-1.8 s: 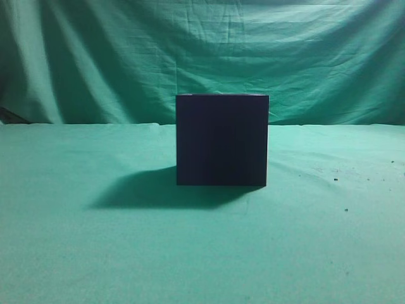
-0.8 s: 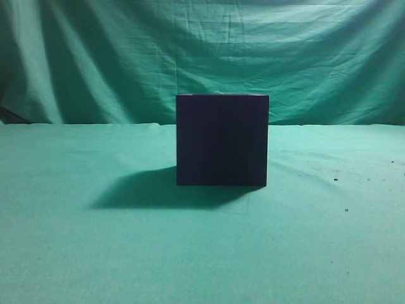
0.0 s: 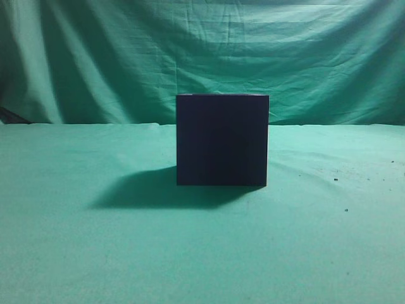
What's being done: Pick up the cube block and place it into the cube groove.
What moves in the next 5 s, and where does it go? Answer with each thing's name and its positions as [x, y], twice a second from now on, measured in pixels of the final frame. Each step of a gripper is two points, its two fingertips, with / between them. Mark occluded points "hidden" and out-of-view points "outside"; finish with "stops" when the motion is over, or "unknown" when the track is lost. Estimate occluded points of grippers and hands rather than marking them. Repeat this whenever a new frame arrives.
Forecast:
dark purple cube block: hidden hidden hidden hidden hidden hidden hidden hidden [342, 4] [267, 3] [237, 13]

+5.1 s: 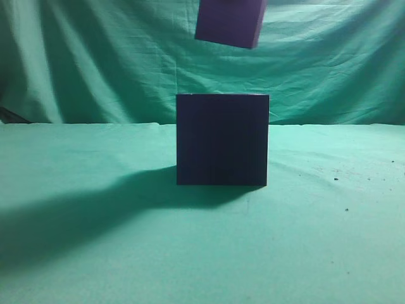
dark purple cube block: [231, 16] [223, 39] [221, 55] [225, 65] [252, 98] [252, 115] hidden hidden hidden hidden hidden
dark box with cube groove: [222, 140] [222, 140] [222, 140] [227, 141] [249, 144] stops
robot gripper: [232, 3]/[237, 10] [224, 27]/[227, 33] [223, 44]/[225, 48] [227, 54]/[228, 57] [253, 87]/[249, 85] [254, 83]/[250, 81] outside outside outside outside outside

